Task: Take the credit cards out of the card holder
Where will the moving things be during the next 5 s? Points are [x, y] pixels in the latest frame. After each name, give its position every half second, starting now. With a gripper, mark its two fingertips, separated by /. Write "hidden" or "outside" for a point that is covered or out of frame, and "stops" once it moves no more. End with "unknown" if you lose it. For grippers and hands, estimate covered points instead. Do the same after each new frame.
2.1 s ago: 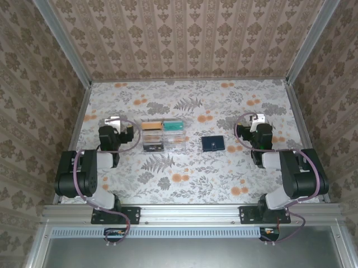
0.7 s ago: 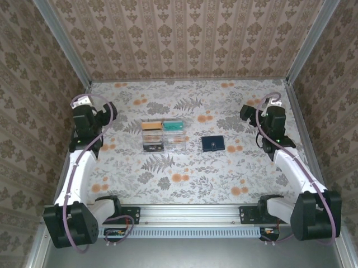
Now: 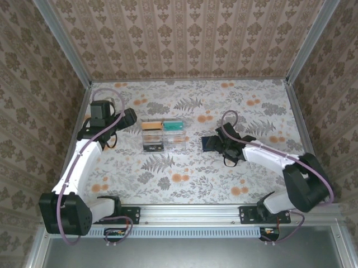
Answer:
navy blue card holder: [213, 143] [206, 138] [203, 136] [203, 136] [203, 136] [204, 137] [204, 143] [201, 153] [198, 164] [193, 167] [202, 169]
robot's left gripper: [113, 122]/[131, 115] [114, 123]/[132, 116] [112, 124]/[131, 116] [112, 124]/[131, 116] [112, 124]/[131, 116] [115, 124]/[134, 117] [136, 126]/[151, 120] [158, 133]/[175, 130] [158, 133]/[175, 130] [153, 139]/[172, 136] [173, 156]/[187, 155]
robot's right gripper: [212, 145]/[229, 154] [200, 134]/[217, 143] [200, 127]/[212, 130] [201, 137]/[209, 138] [203, 136]/[207, 136] [206, 136]/[207, 136] [213, 143]/[213, 143] [218, 151]/[219, 151] [206, 153]/[206, 153] [197, 155]/[198, 155] [222, 170]/[222, 170]

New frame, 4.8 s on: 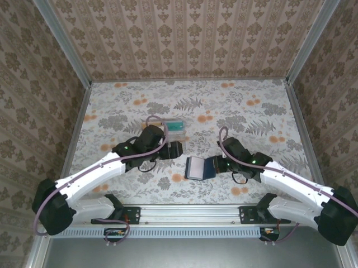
robot's left gripper: [164, 150]/[180, 149] [184, 166]/[195, 166] [190, 167]/[200, 166] [193, 169]/[203, 169] [200, 168]/[209, 168] [205, 168]/[213, 167] [206, 165]/[214, 165] [192, 166]/[201, 165] [190, 168]/[199, 168] [192, 169]/[202, 169] [199, 167]/[208, 167]
robot's right gripper: [216, 162]/[216, 162] [222, 170]/[222, 170] [221, 170]/[222, 170] [222, 171]/[222, 171] [222, 171]/[222, 171] [222, 167]/[228, 169] [226, 174]/[229, 175] [223, 171]/[224, 172] stops

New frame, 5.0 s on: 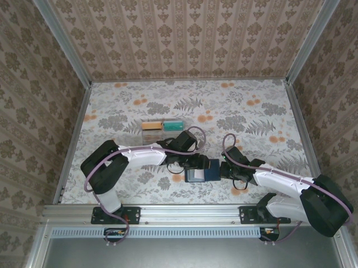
navy blue card holder: [202, 170] [202, 170] [202, 170] [202, 170] [201, 170] [201, 170] [201, 170] [199, 171] [200, 170] [200, 170] [195, 168]
robot's left gripper: [199, 167]/[208, 167] [191, 168]/[201, 168] [188, 170]/[198, 170] [189, 172]/[199, 171] [193, 170]/[204, 170] [205, 165]/[215, 165] [209, 167]/[219, 167] [208, 168]/[217, 168] [208, 166]/[218, 165] [208, 165]/[218, 165] [198, 158]/[210, 157]
robot's right gripper: [222, 171]/[223, 171] [222, 171]/[223, 171] [222, 171]/[223, 171] [222, 171]/[222, 171] [221, 170]/[222, 171] [221, 170]/[222, 170] [223, 166]/[225, 166] [220, 169]/[222, 170] [215, 171]/[217, 171] stops

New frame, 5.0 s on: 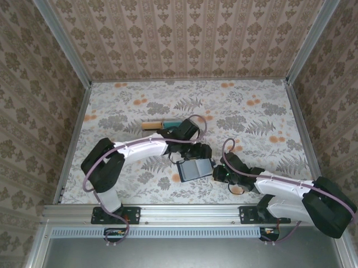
robot's left gripper: [198, 158]/[209, 157] [183, 169]/[194, 167] [183, 170]/[194, 168] [185, 169]/[195, 167] [188, 168]/[199, 166] [196, 164]/[208, 162] [205, 161]/[216, 159] [201, 159]/[212, 157] [183, 164]/[183, 164] [180, 170]/[180, 170] [180, 170]/[180, 170]
robot's right gripper: [214, 173]/[215, 173] [214, 172]/[215, 172] [214, 172]/[215, 172] [213, 172]/[215, 173] [213, 172]/[214, 173] [213, 172]/[214, 173] [216, 169]/[218, 169] [210, 170]/[212, 171] [201, 166]/[204, 166] [196, 166]/[199, 166] [194, 166]/[197, 166]

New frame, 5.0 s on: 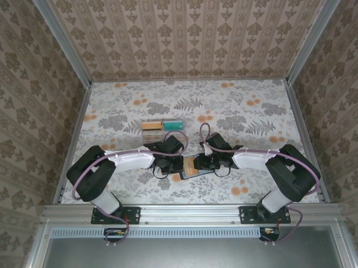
orange credit card: [190, 166] [190, 165] [193, 164] [193, 164] [194, 163] [202, 160] [208, 157] [203, 141] [193, 126] [187, 119] [185, 118]
robot's left gripper: [180, 170]/[180, 170] [181, 170]/[181, 170] [180, 170]/[180, 170] [180, 170]/[180, 170] [180, 170]/[180, 170] [180, 170]/[180, 170] [178, 166]/[185, 166] [164, 139]/[174, 135] [175, 130]/[178, 126] [178, 122]/[180, 119] [179, 120]/[180, 118]
robot's right gripper: [194, 166]/[197, 166] [196, 165]/[196, 165] [199, 163]/[200, 163] [195, 163]/[199, 164] [198, 163]/[198, 163] [206, 159]/[206, 160] [211, 156]/[211, 156] [207, 140]/[207, 140] [198, 124]/[198, 124] [192, 118]/[192, 118] [191, 118]/[191, 118]

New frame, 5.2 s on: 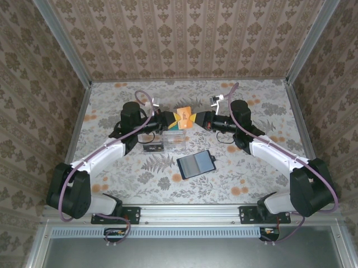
orange credit card: [185, 118] [170, 123] [156, 128] [145, 132] [147, 131] [150, 130] [152, 129] stops
robot's left gripper: [179, 119]/[180, 118] [176, 120]/[176, 120] [153, 122]/[153, 122] [145, 126]/[145, 126] [150, 127]/[150, 127] [152, 129]/[152, 129] [153, 127]/[153, 127] [152, 125]/[152, 130] [150, 119]/[151, 127] [148, 116]/[150, 126] [147, 113]/[150, 126]
robot's right gripper: [190, 118]/[190, 118] [188, 119]/[196, 124] [194, 121]/[206, 123] [202, 117]/[214, 120] [203, 116]/[216, 120] [203, 117]/[216, 120] [203, 117]/[215, 122] [203, 117]/[215, 121] [202, 116]/[214, 121] [202, 116]/[214, 121] [205, 119]/[216, 124]

